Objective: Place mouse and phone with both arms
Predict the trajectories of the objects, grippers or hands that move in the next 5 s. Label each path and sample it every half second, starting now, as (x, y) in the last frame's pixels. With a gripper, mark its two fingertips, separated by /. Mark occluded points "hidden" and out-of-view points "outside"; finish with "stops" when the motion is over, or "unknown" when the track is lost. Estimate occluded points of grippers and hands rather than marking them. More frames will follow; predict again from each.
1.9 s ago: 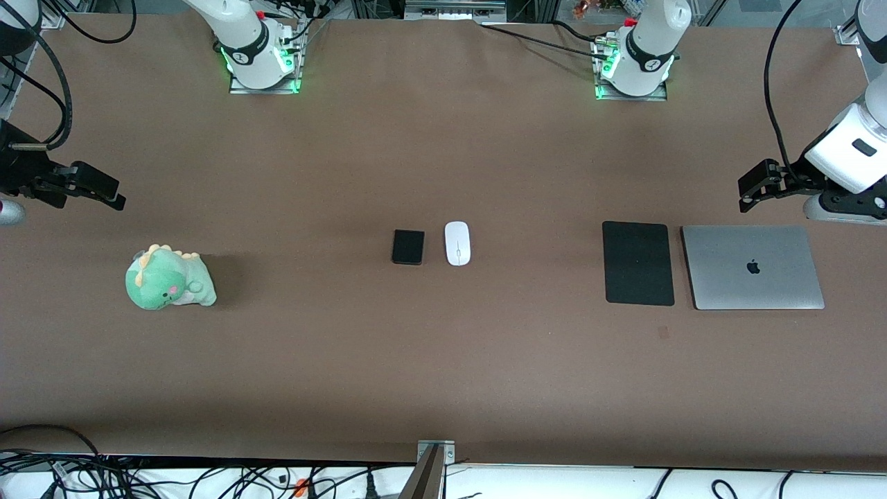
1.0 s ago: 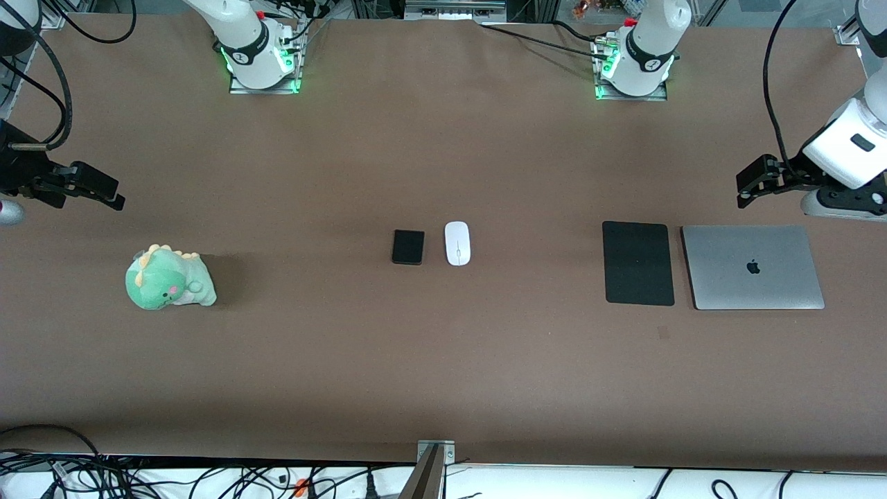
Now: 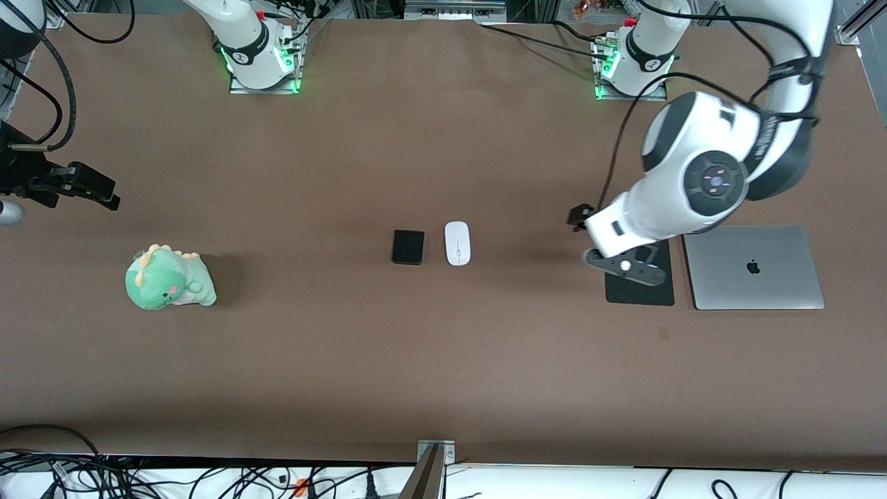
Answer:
white computer mouse: (457, 243) (457, 243) hidden hidden hidden hidden (635, 277) (643, 280) (644, 271) stops
robot's left gripper: (578, 227)/(622, 241) (483, 236)/(523, 241) (442, 243)/(479, 243) (442, 245)/(477, 247) (446, 244)/(468, 245) (491, 257)/(516, 257) (617, 282)/(644, 284) (629, 284)/(653, 287) (634, 272)/(657, 276) (631, 271)/(667, 278) (675, 273)/(719, 280)
robot's right gripper: (59, 203)/(115, 205) (58, 202)/(115, 205) (59, 201)/(114, 203) (58, 201)/(114, 203) (58, 201)/(114, 203) (58, 201)/(114, 203) (63, 201)/(119, 203) (77, 203)/(133, 203) (124, 213)/(177, 211) (200, 235)/(250, 230) (294, 259)/(336, 263)

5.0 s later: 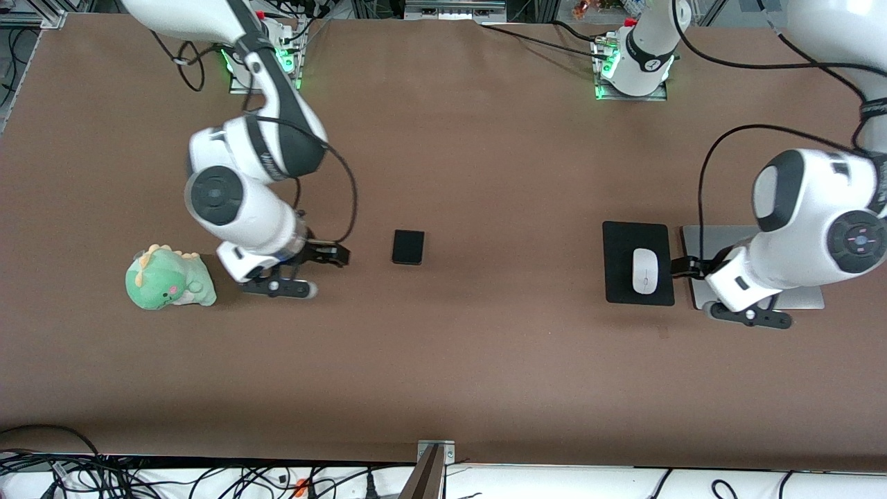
small black phone: (407, 247) (407, 247) (407, 247) (407, 247) (407, 247) (387, 254) (358, 264) (330, 274) (291, 276) (273, 273) (273, 273)
robot's left gripper: (677, 273)/(722, 280) (729, 245)/(785, 251) (742, 210)/(798, 212) (741, 205)/(798, 207) (736, 200)/(791, 204) (733, 202)/(788, 206) (728, 209)/(783, 213) (724, 217)/(779, 223) stops
robot's right gripper: (299, 259)/(341, 263) (361, 259)/(399, 265) (386, 246)/(422, 249) (388, 244)/(423, 246) (392, 242)/(426, 243) (395, 242)/(424, 243) (383, 248)/(412, 248) (326, 273)/(357, 271) (272, 271)/(302, 270) (258, 268)/(288, 267) (251, 269)/(287, 267)

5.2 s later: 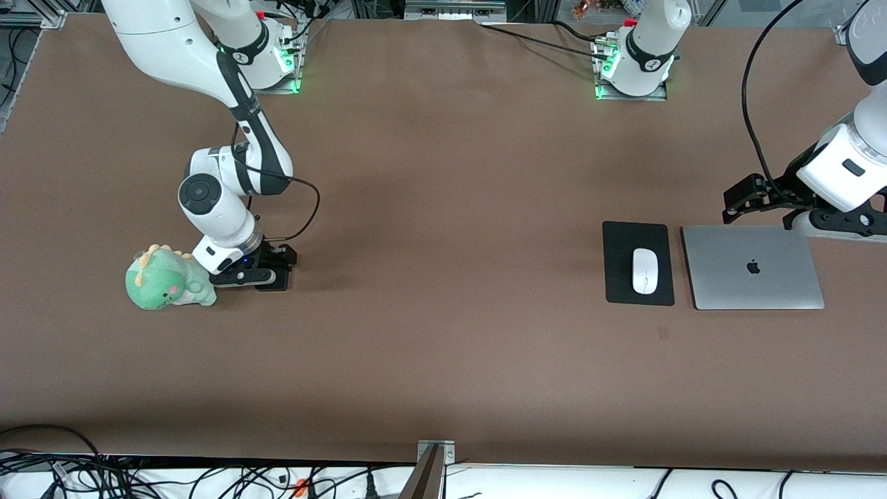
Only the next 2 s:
robot's right gripper: (251, 271)/(287, 268) (233, 277)/(274, 274) (161, 251)/(208, 253) (81, 197)/(132, 200) (53, 186)/(107, 190)

